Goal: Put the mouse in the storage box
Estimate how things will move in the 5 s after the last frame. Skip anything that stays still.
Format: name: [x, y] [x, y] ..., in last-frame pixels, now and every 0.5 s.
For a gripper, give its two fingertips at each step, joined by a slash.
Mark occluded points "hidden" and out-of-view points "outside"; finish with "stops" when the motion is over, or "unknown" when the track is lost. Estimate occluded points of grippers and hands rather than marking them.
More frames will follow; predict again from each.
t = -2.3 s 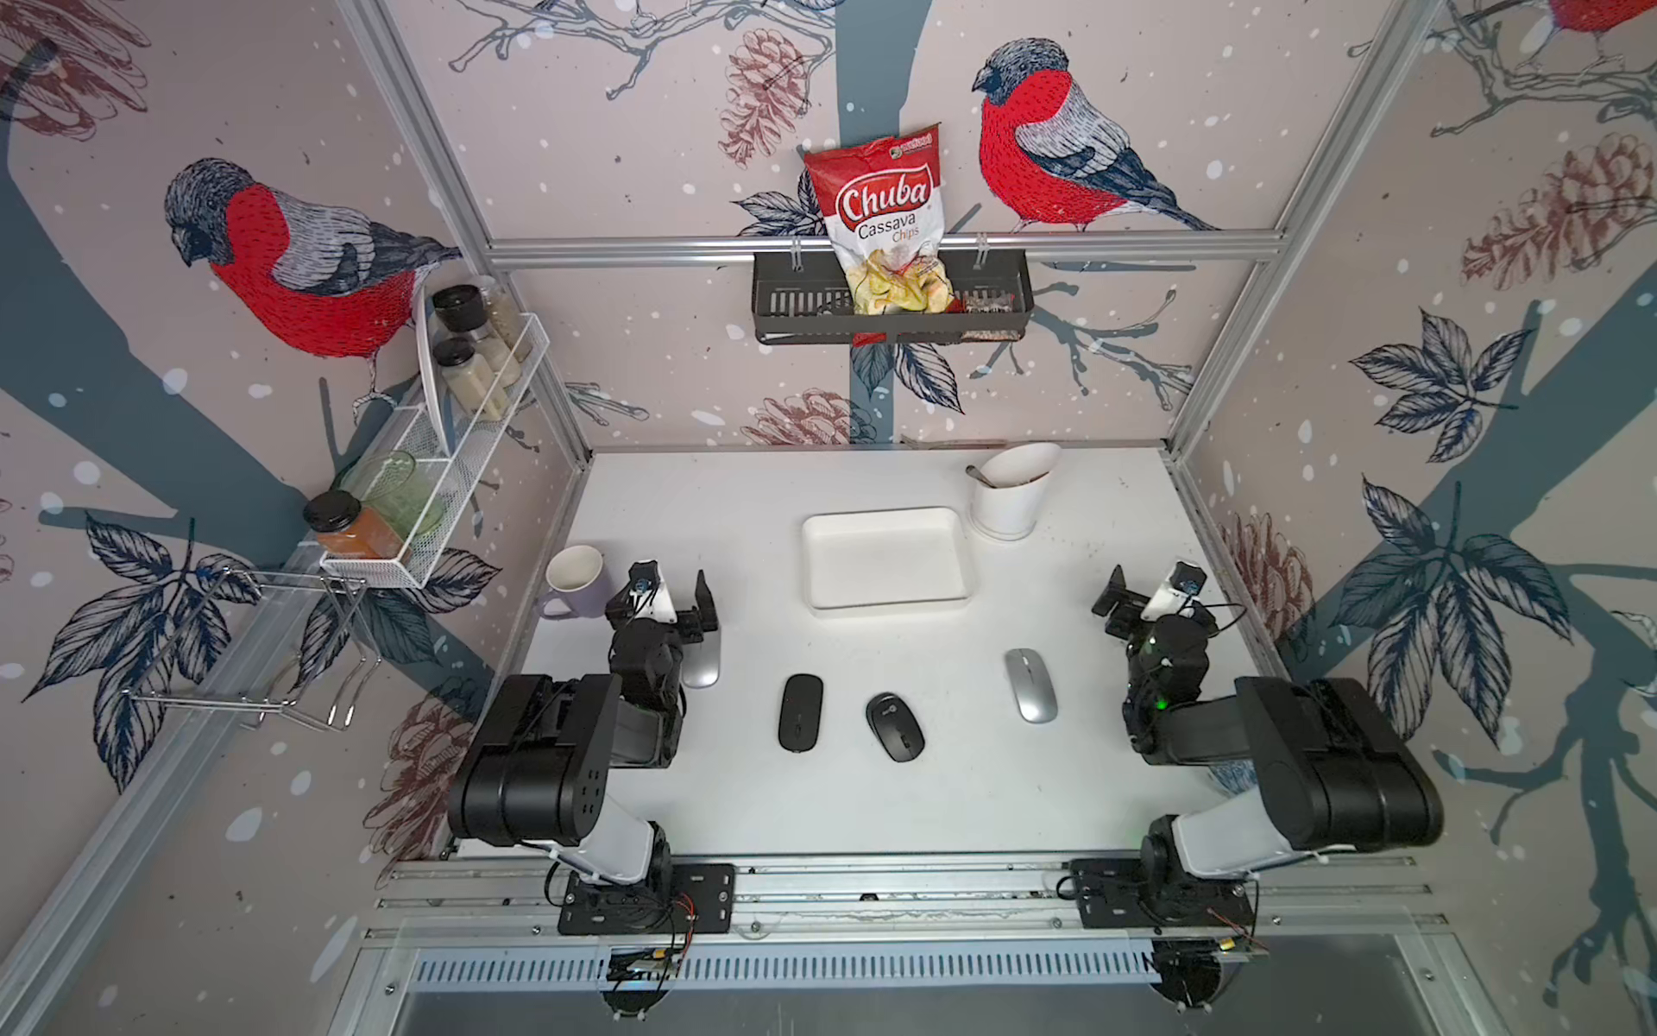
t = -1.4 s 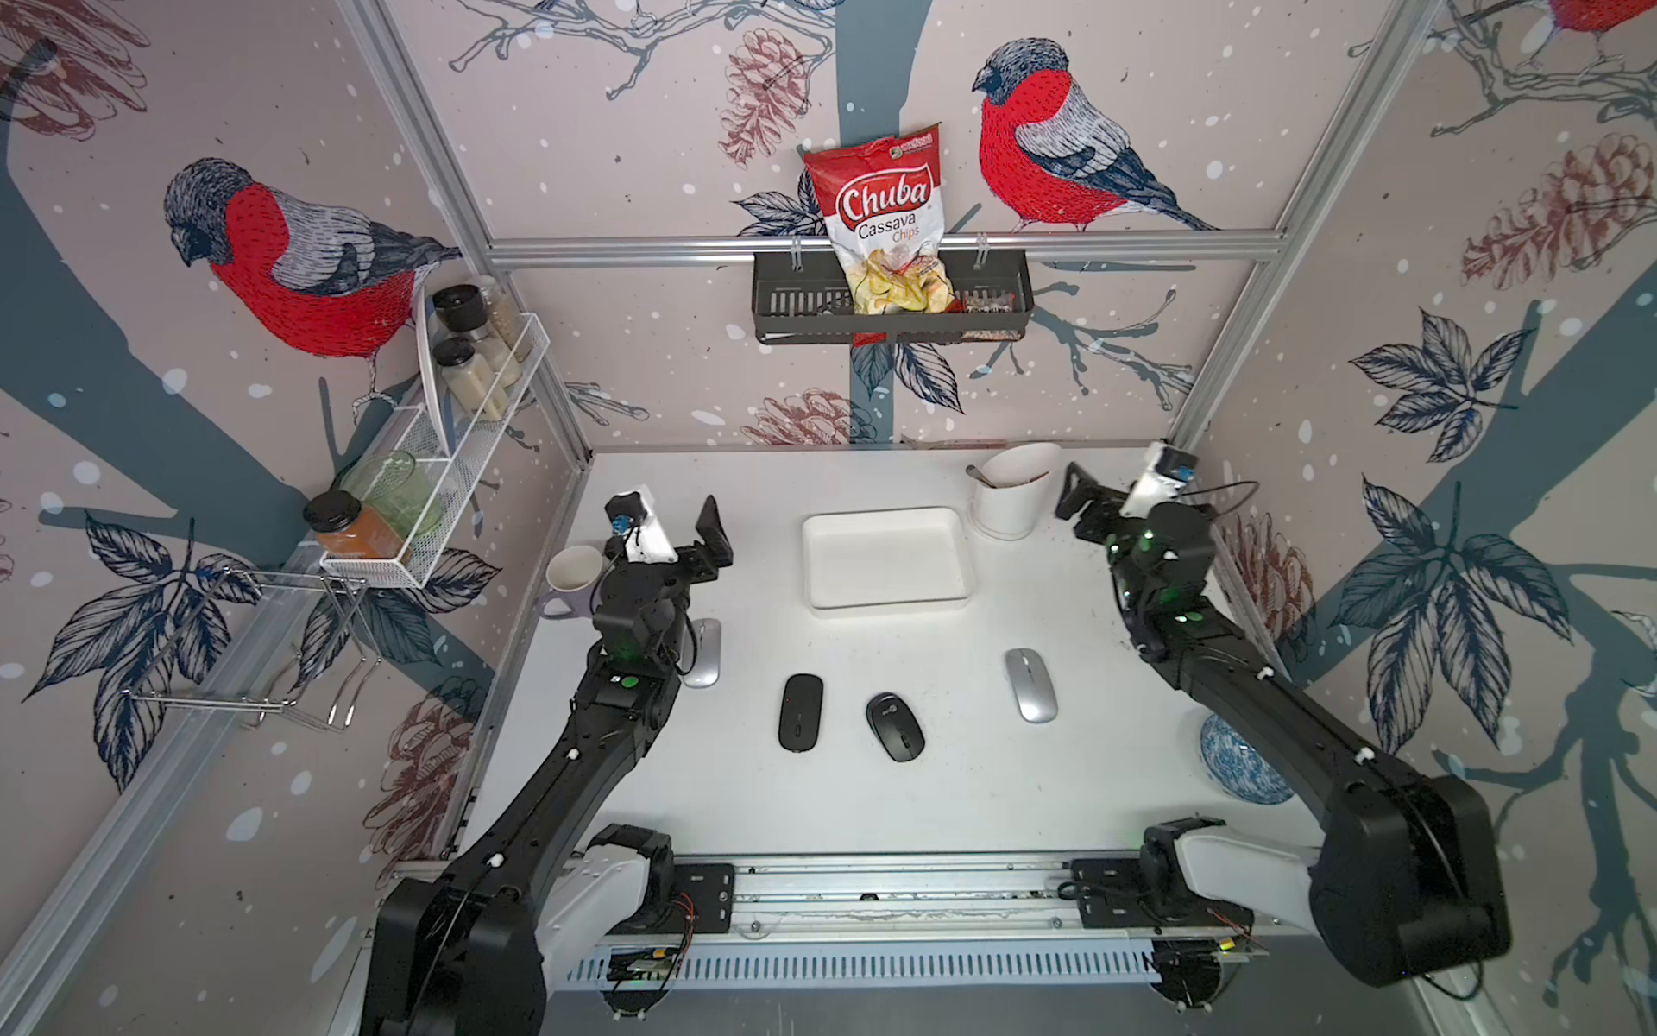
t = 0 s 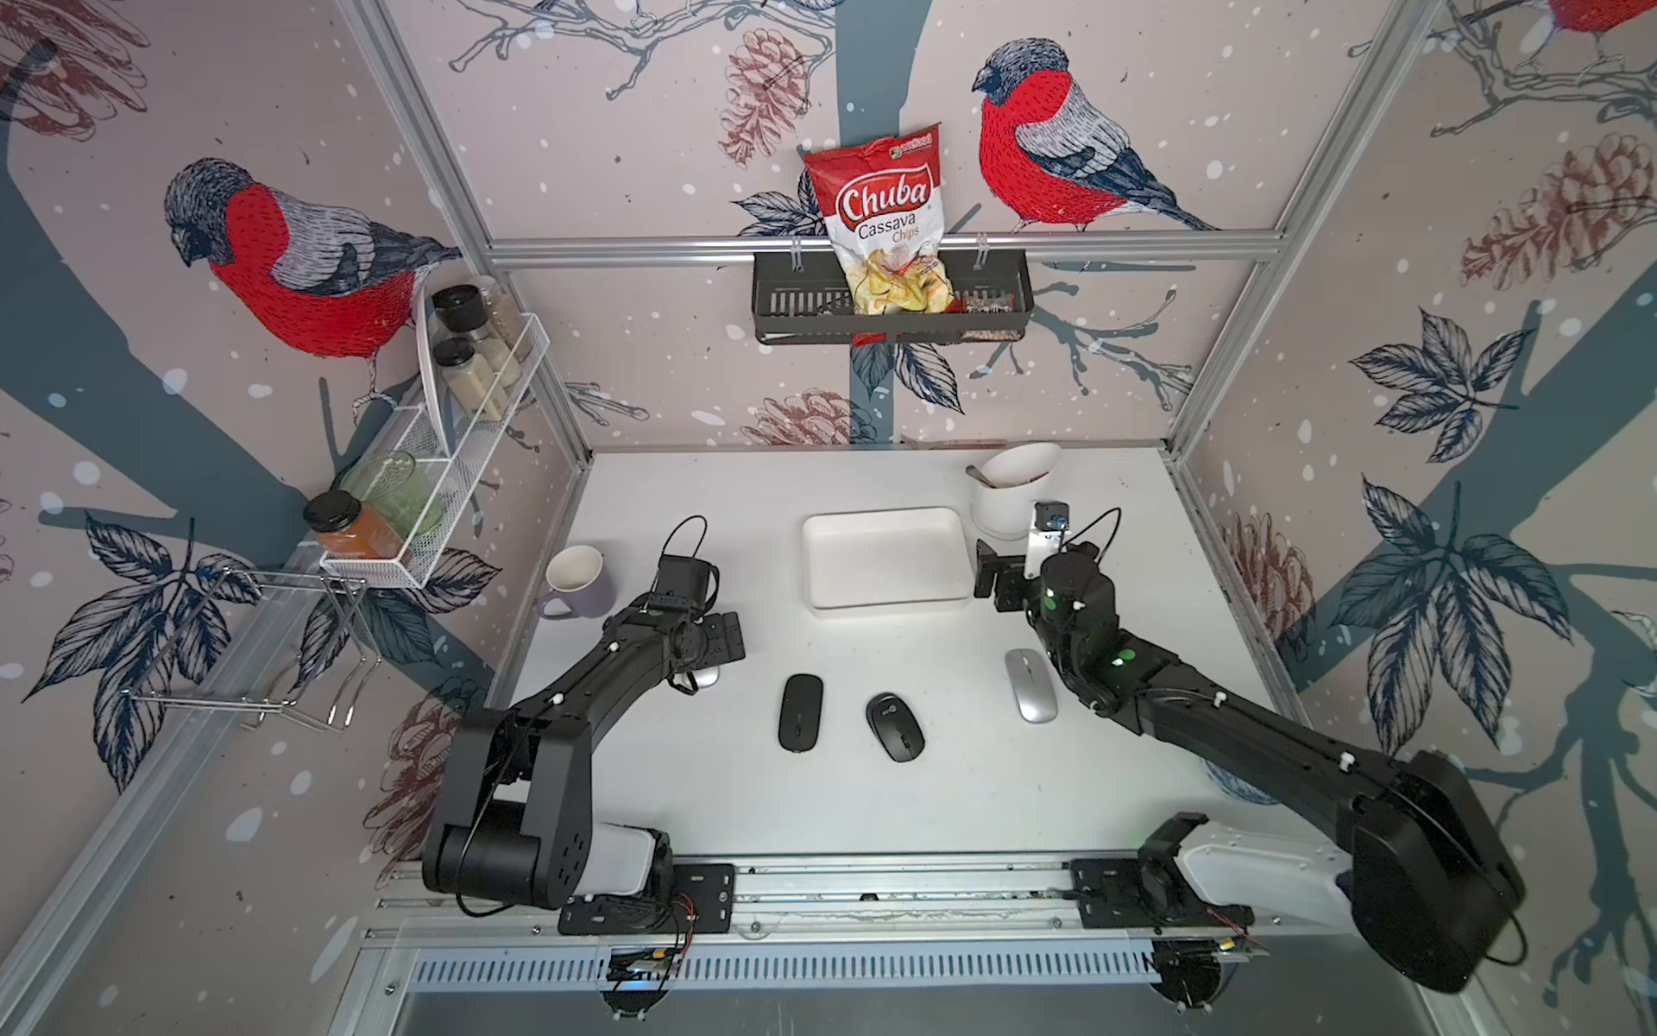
flat silver mouse: [699, 653] [699, 653] [701, 653] hidden [841, 554] [838, 563] [828, 573] stops
robot's left gripper: [670, 656]/[731, 641] [674, 667]/[727, 654] [684, 656]/[721, 648] [717, 592]/[756, 587] [826, 547]/[861, 545] [824, 559]/[858, 558] [812, 567]/[851, 566] [808, 566]/[855, 567] [803, 557]/[855, 557] [782, 642]/[841, 645] [768, 703]/[830, 704]

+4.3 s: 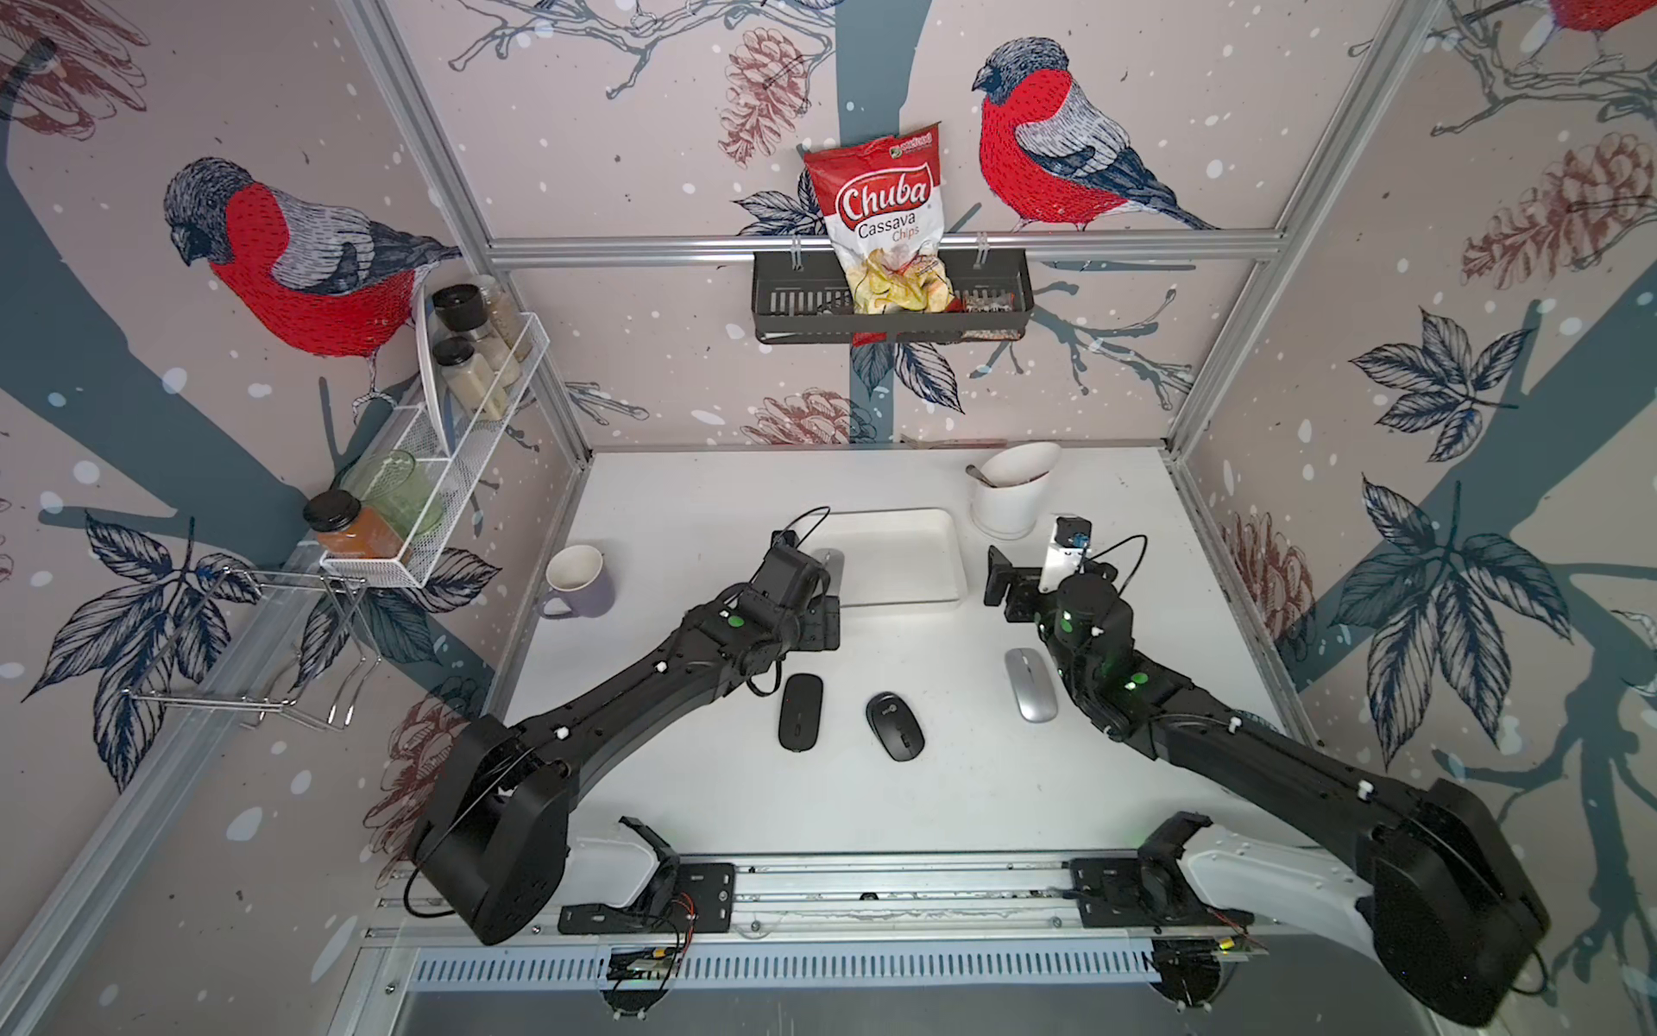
flat black mouse: [800, 712] [800, 712] [800, 712] [801, 710] [813, 679] [848, 600] [862, 573] stops
robot's left gripper: [775, 614]/[833, 615] [769, 691]/[831, 692] [766, 711]/[824, 714] [783, 705]/[817, 708] [795, 669]/[831, 670] [828, 588]/[864, 592] [867, 530]/[899, 535] [857, 556]/[887, 561] [847, 558]/[885, 565] [842, 545]/[884, 552] [885, 538]/[914, 545]

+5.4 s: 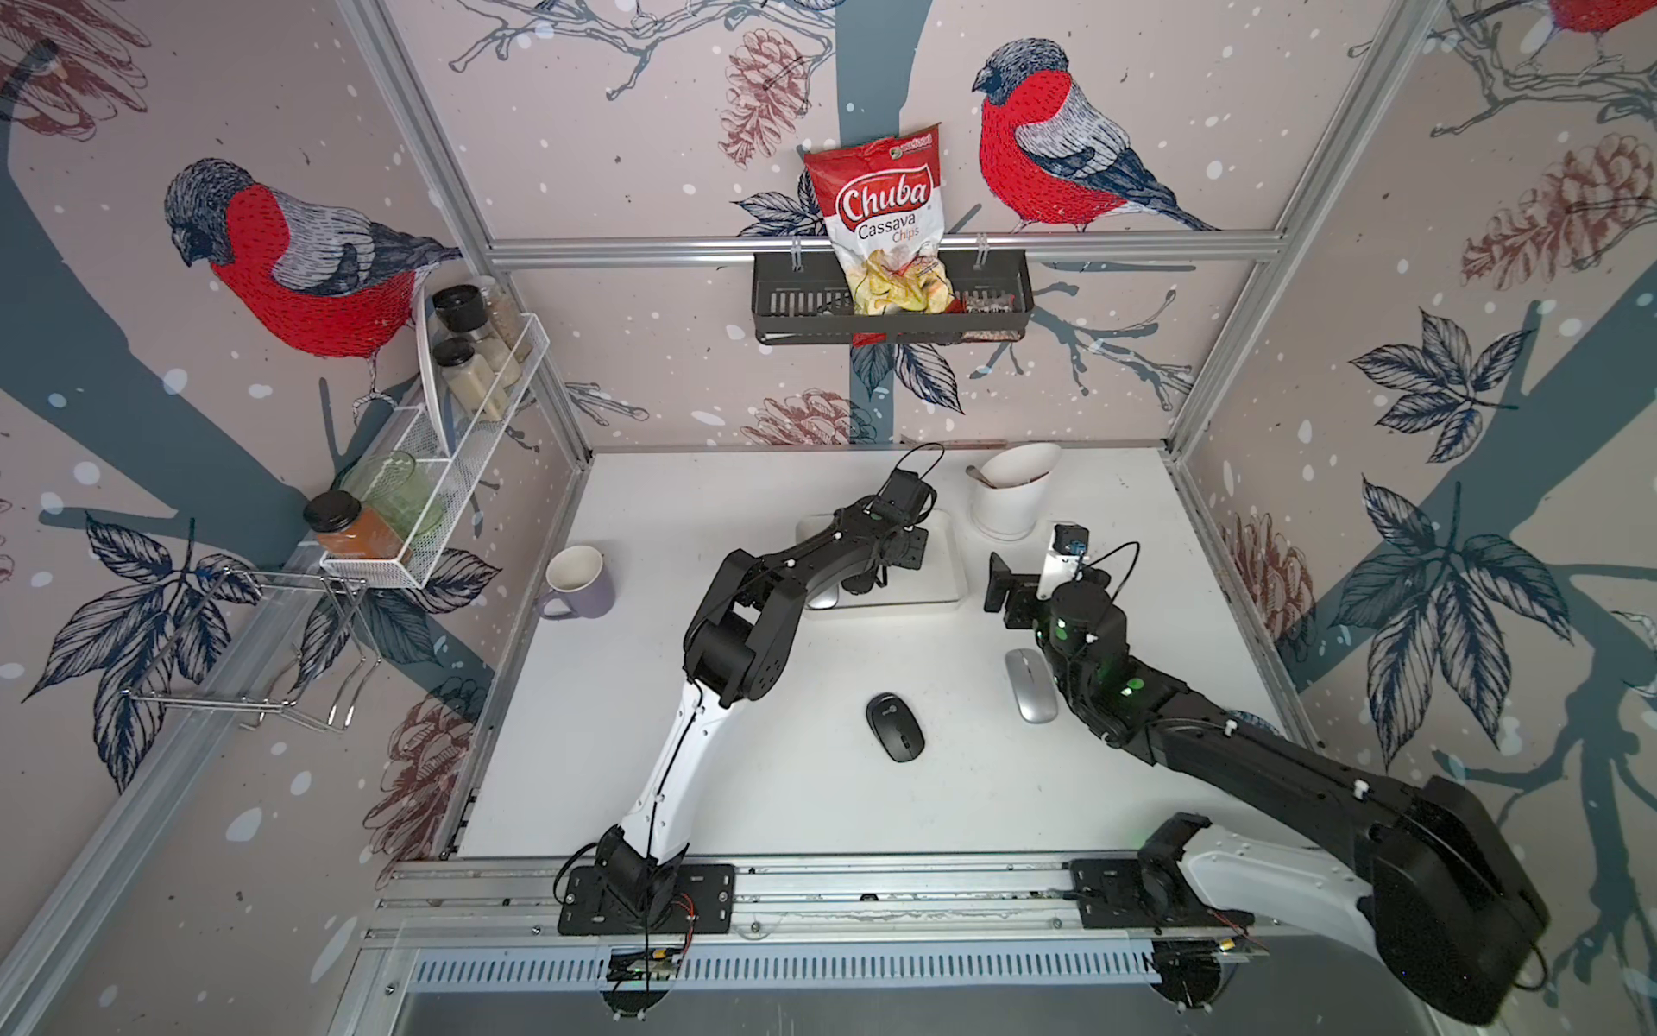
rounded black mouse: [893, 725] [893, 725] [893, 725] [893, 725] [893, 727] [895, 726] [898, 724] [896, 730] [896, 707] [901, 570] [892, 553]
robot's left gripper: [894, 542]/[911, 547] [870, 542]/[889, 545] [841, 510]/[886, 516] [759, 598]/[818, 614] [750, 651]/[805, 672] [757, 646]/[811, 668] [766, 643]/[819, 661] [763, 644]/[817, 663] [766, 647]/[819, 667] [776, 651]/[827, 675] [786, 647]/[837, 669]
robot's right gripper: [993, 556]/[1060, 557] [992, 555]/[1060, 556] [912, 644]/[965, 608] [878, 704]/[928, 668] [852, 733]/[900, 696] [861, 728]/[898, 701] [868, 705]/[911, 681] [874, 742]/[920, 712] [875, 715]/[912, 695] [883, 568]/[920, 560] [875, 554]/[911, 548]

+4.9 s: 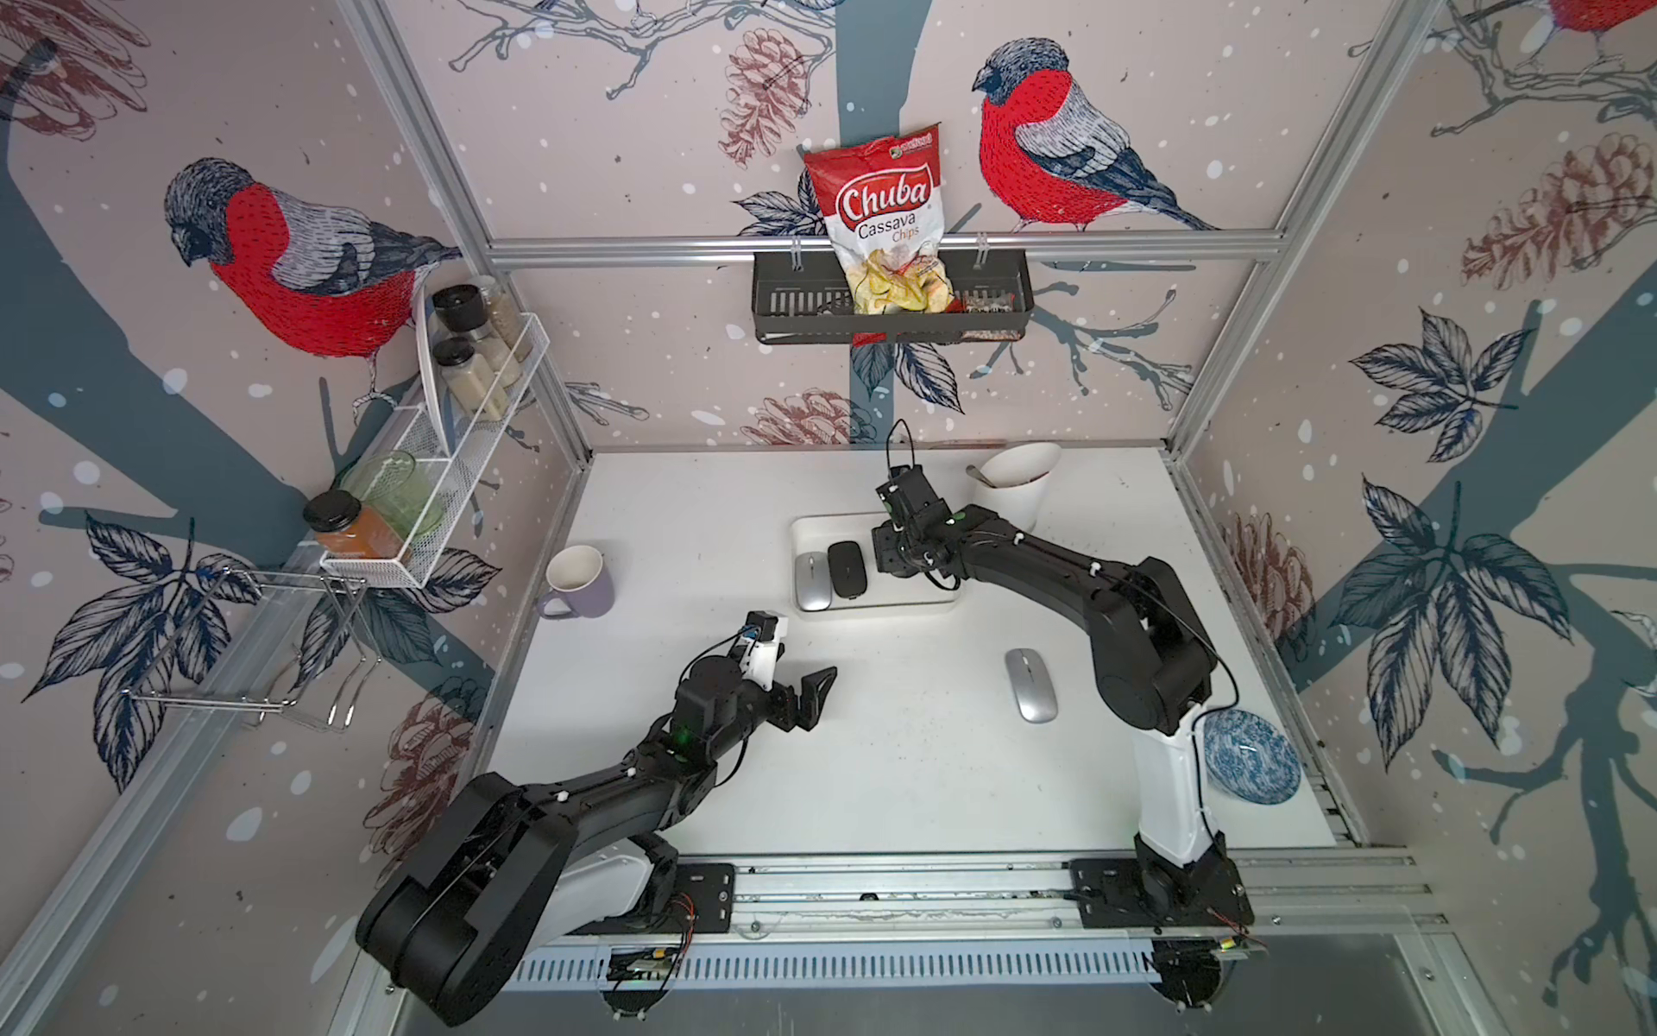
glossy silver mouse: [1030, 684] [1030, 684] [1030, 684] [1030, 684] [1030, 684] [1030, 684] [1030, 684] [1016, 672] [993, 644] [947, 587] [933, 573]
robot's left gripper: [785, 648]/[835, 671] [790, 647]/[841, 672] [791, 649]/[844, 673] [781, 651]/[834, 678] [782, 653]/[833, 687] [788, 652]/[839, 687] [792, 653]/[843, 688] [794, 656]/[843, 694] [798, 658]/[844, 701] [756, 614]/[815, 650] [751, 625]/[811, 650]
robot's right gripper: [878, 548]/[914, 542] [866, 571]/[902, 564] [865, 575]/[906, 568] [881, 553]/[934, 545] [980, 607]/[1044, 609] [1002, 672]/[1066, 678] [1000, 682]/[1052, 685] [997, 679]/[1038, 679] [973, 650]/[1011, 649] [921, 583]/[959, 580] [907, 547]/[943, 542]

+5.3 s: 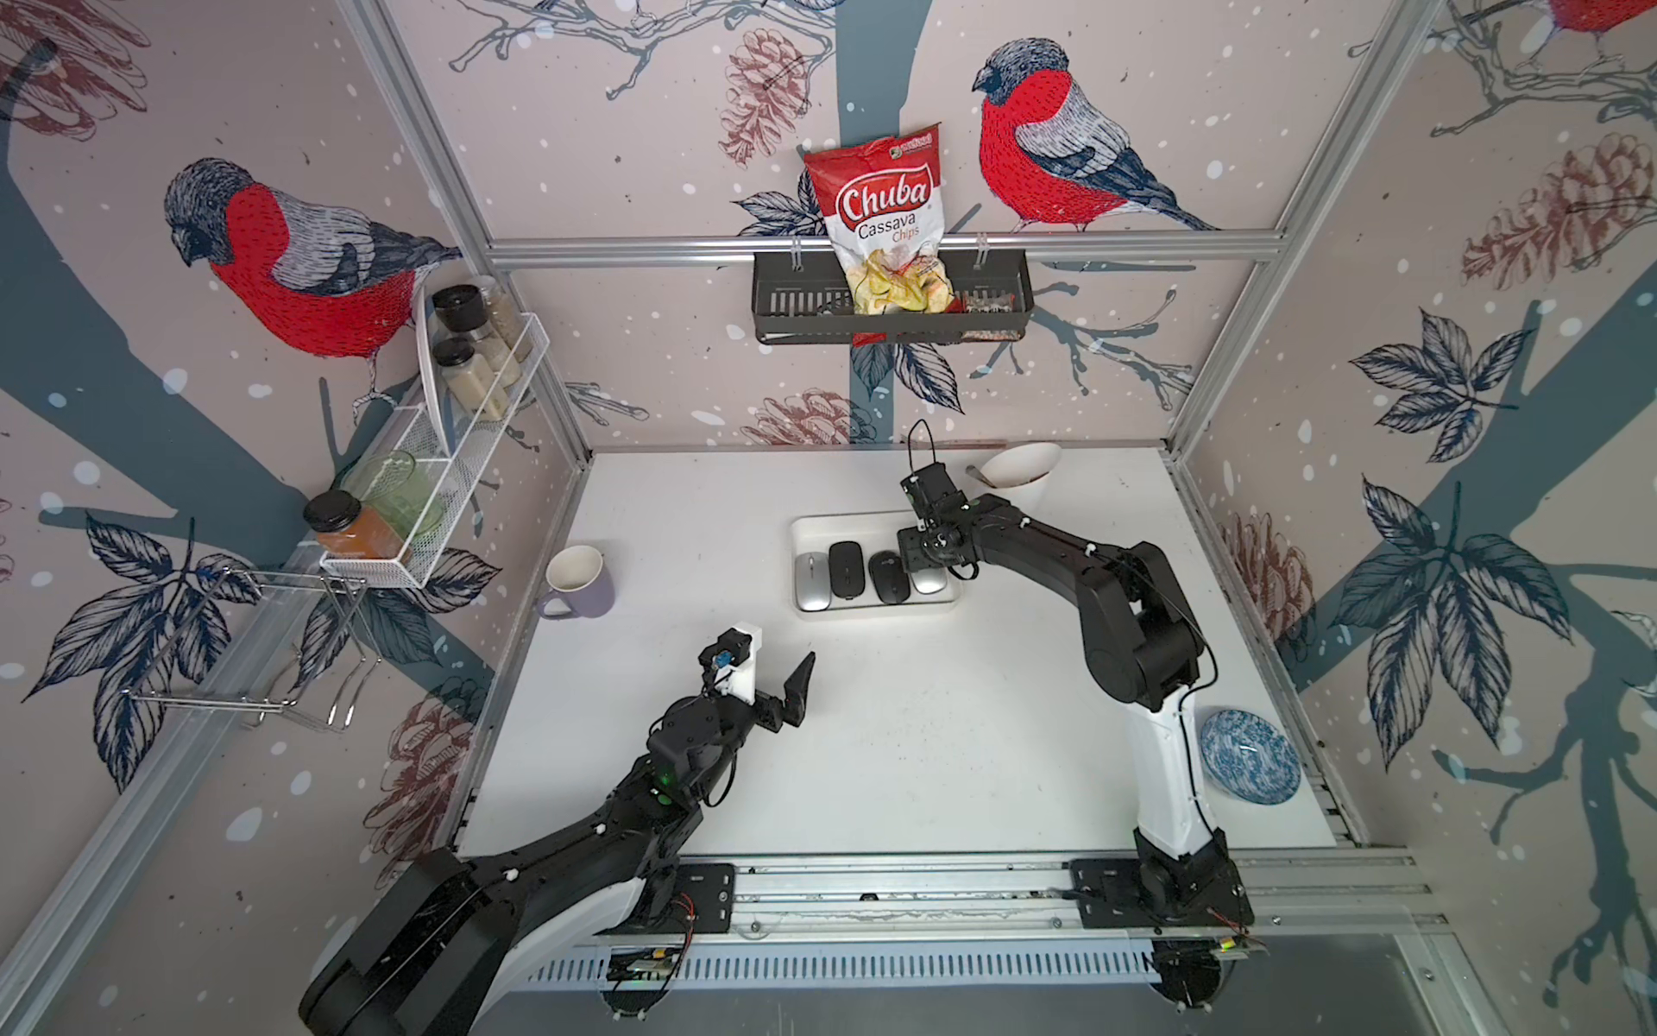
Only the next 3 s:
robot's left gripper: [753, 631]/[812, 655] [753, 635]/[812, 659] [728, 594]/[794, 604] [660, 593]/[734, 590] [644, 610]/[708, 605] [626, 607]/[691, 598] [639, 576]/[702, 572]
robot's right gripper: [906, 555]/[941, 549] [902, 555]/[942, 548] [911, 528]/[966, 518] [1050, 518]/[1122, 522] [1106, 576]/[1171, 597] stops

